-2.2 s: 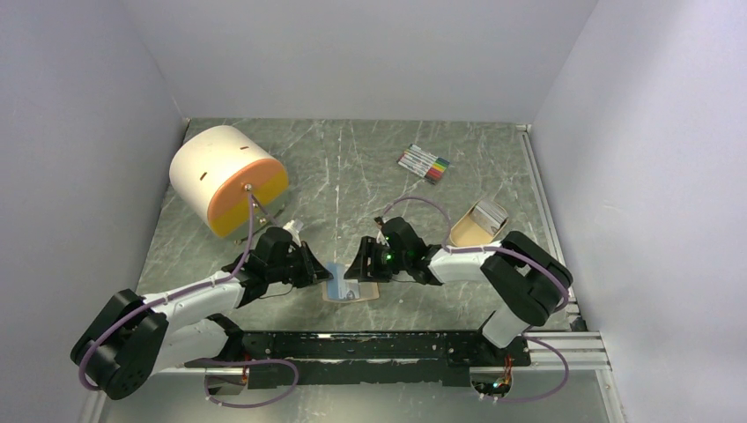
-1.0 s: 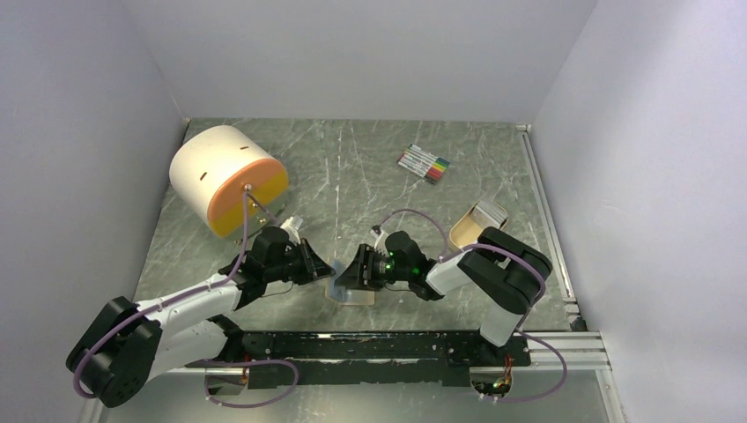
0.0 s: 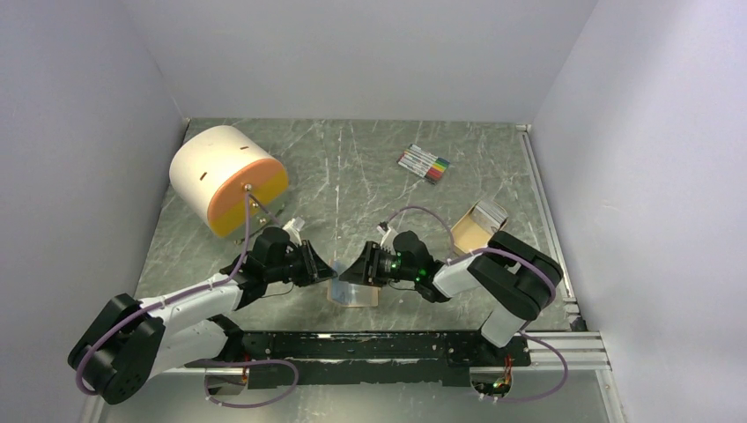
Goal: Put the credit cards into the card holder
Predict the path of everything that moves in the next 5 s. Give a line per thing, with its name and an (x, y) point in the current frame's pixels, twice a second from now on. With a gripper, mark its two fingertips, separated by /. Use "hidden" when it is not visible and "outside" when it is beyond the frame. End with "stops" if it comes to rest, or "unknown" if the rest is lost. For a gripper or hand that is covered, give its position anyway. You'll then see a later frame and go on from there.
tan card holder with blue sleeves: (353, 287) (351, 286) (350, 284) (351, 283) (349, 284) (340, 288) (332, 291) (329, 290) stops
robot's left gripper: (334, 274)/(336, 273) (335, 274)/(335, 274) (335, 269)/(336, 268) (337, 270)/(339, 269) (337, 270)/(341, 269) (337, 273)/(343, 271) (337, 276)/(343, 273) (329, 273)/(340, 268) (311, 268)/(318, 265) (306, 271)/(321, 264) (309, 272)/(325, 265)
robot's right gripper: (340, 276)/(349, 279) (354, 271)/(362, 272) (363, 276)/(372, 276) (361, 274)/(370, 275) (354, 272)/(363, 271) (344, 277)/(354, 276) (339, 281)/(348, 280) (335, 280)/(345, 279) (330, 277)/(339, 277) (324, 277)/(336, 276) (321, 282)/(333, 280)

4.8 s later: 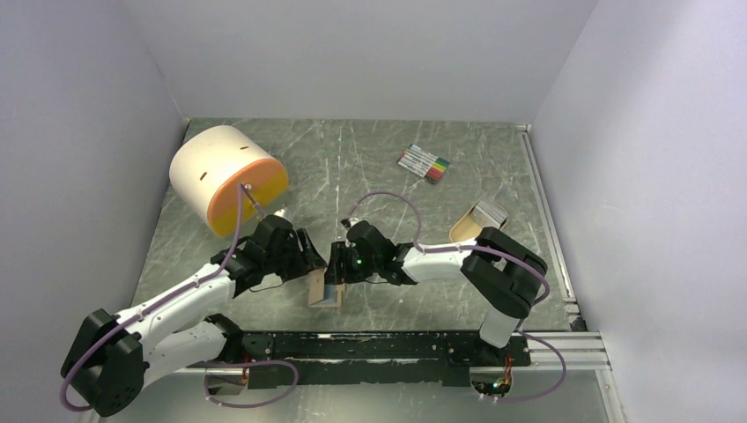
tan card holder with blue sleeves: (326, 289) (322, 290) (318, 291) (311, 293) (332, 290) (344, 282) stops
robot's left gripper: (309, 271)/(326, 263) (310, 270)/(326, 264) (307, 272)/(323, 267) (315, 270)/(315, 270) (324, 262)/(324, 262) (335, 250)/(335, 250) (332, 252)/(333, 251) (319, 260)/(326, 256) (320, 263)/(324, 260) (320, 267)/(324, 265) (325, 266)/(325, 266)
robot's right gripper: (323, 281)/(335, 279) (319, 283)/(329, 282) (319, 283)/(329, 281) (315, 280)/(325, 279) (326, 279)/(337, 278) (355, 272)/(369, 273) (353, 275)/(368, 278) (343, 272)/(357, 275) (346, 271)/(361, 275) (338, 268)/(351, 272) (344, 269)/(358, 273)

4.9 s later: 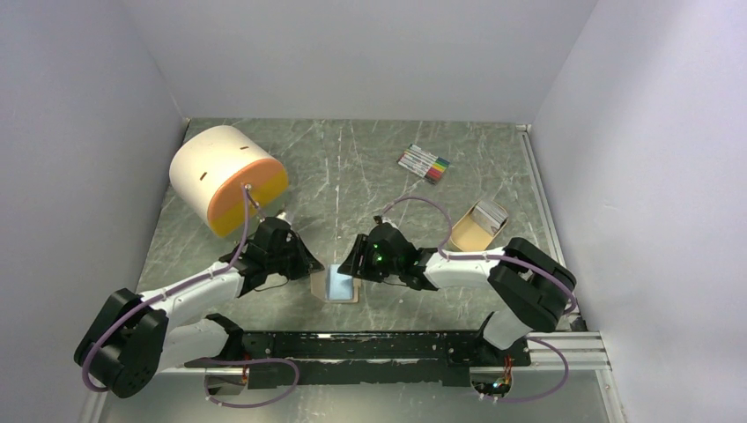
tan card holder with blue sleeves: (335, 283) (349, 277) stops
robot's left gripper: (322, 266)/(322, 266) (340, 258)/(341, 258) (332, 268)/(338, 264) (331, 269)/(333, 268) (331, 269)/(332, 268) (329, 270)/(334, 267) (330, 269)/(339, 263) (335, 266)/(342, 260) (333, 266)/(336, 264) stops
robot's right gripper: (339, 270)/(353, 273) (357, 255)/(372, 258) (358, 265)/(373, 268) (356, 267)/(371, 270) (352, 267)/(367, 270) (339, 268)/(351, 271) (334, 273)/(340, 275) (334, 277)/(337, 277) (338, 269)/(345, 268) (392, 201)/(407, 199) (448, 196)/(462, 190)

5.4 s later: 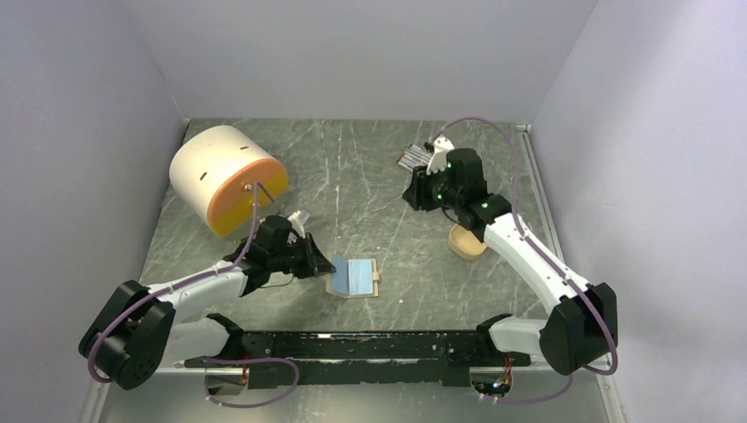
robot's right gripper: (403, 196)/(412, 193) (350, 269)/(354, 268) (344, 273)/(347, 273) (339, 272)/(343, 272) (337, 271)/(342, 271) (340, 268)/(351, 268) (340, 271)/(351, 270) (344, 280)/(354, 279) (350, 278)/(359, 278) (342, 280)/(347, 280) (348, 280)/(348, 280)

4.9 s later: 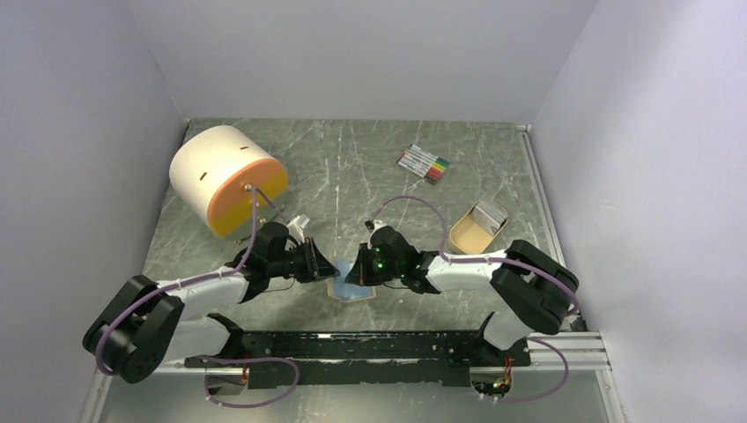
robot's right gripper: (347, 280)/(347, 280) (351, 281)/(351, 281) (371, 262)/(381, 263) (417, 203)/(432, 202) (470, 211)/(486, 205) (485, 221)/(502, 210) (485, 219)/(502, 207) (487, 218)/(502, 208) (490, 216)/(499, 210) (492, 213)/(496, 211) (491, 210)/(492, 210)

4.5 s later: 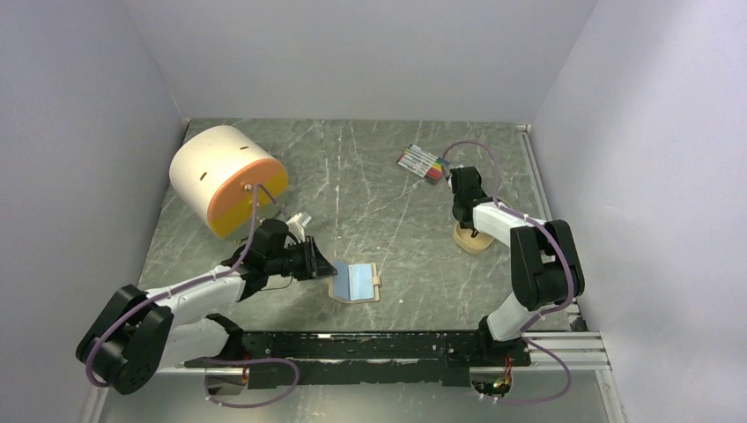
silver patterned credit card: hidden hidden hidden (421, 202) (383, 237) (361, 260) (359, 269) (357, 277) stops
robot's right gripper: (492, 213)/(496, 211) (491, 210)/(492, 210) (487, 194)/(488, 194) (428, 197)/(428, 197) (377, 235)/(377, 235) (364, 268)/(364, 268) (360, 272)/(360, 272) (358, 276)/(358, 276) (358, 277)/(359, 277) (356, 275)/(359, 276) (355, 272)/(361, 273)

